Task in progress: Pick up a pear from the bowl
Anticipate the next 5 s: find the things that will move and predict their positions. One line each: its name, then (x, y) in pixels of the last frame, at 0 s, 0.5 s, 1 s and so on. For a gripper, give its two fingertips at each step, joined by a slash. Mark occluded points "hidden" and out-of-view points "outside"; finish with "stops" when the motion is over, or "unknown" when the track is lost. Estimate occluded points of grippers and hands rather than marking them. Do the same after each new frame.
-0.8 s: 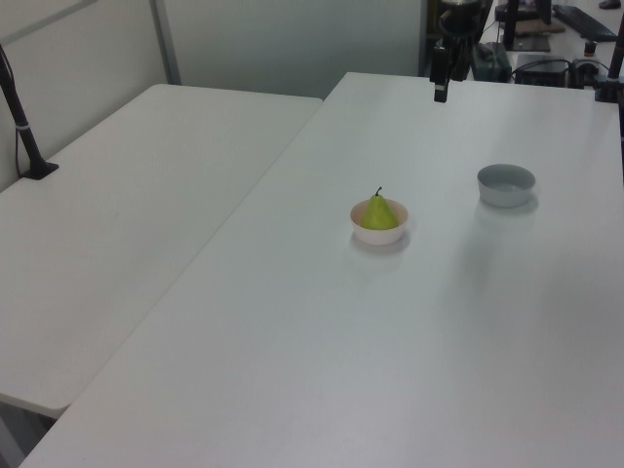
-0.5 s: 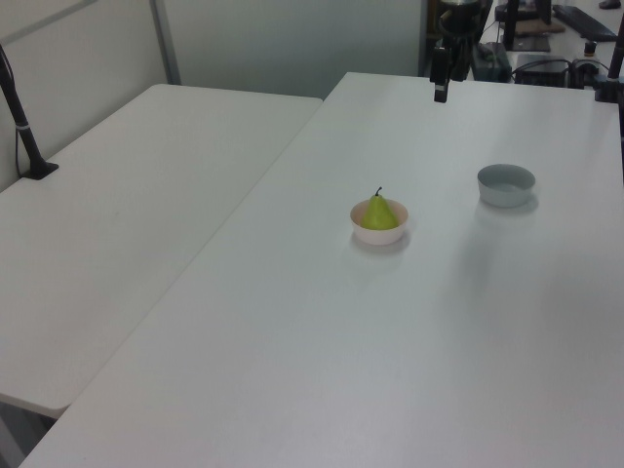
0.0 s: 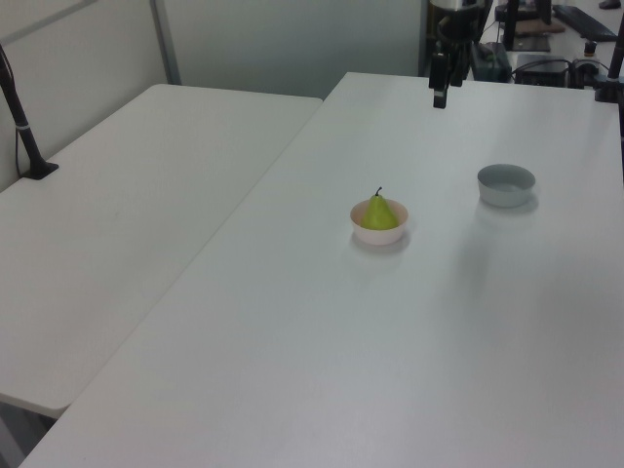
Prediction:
green pear: (379, 216) (379, 216) (379, 216) (379, 216) (379, 216) (379, 216) (377, 213) (378, 202) (384, 176) (398, 147) (402, 149)
gripper: (455, 88)/(440, 108) (429, 120)/(418, 142) (401, 160)/(392, 184) (390, 191)/(383, 216) (387, 198)/(380, 223) (383, 208)/(377, 230) (381, 209)/(376, 228) (382, 195)/(376, 214) (390, 161)/(382, 178) (405, 139)/(397, 154) (409, 137)/(402, 152)

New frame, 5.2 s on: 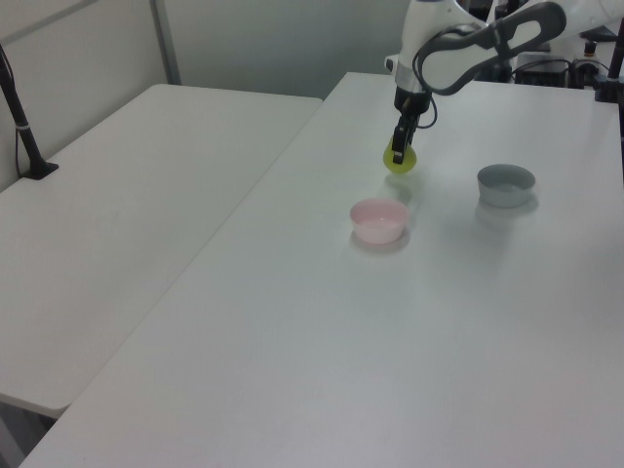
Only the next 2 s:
gripper: (406, 147)/(399, 162) (406, 153)/(398, 168) (406, 145)/(395, 164) (413, 111)/(400, 129) (440, 82)/(428, 99)

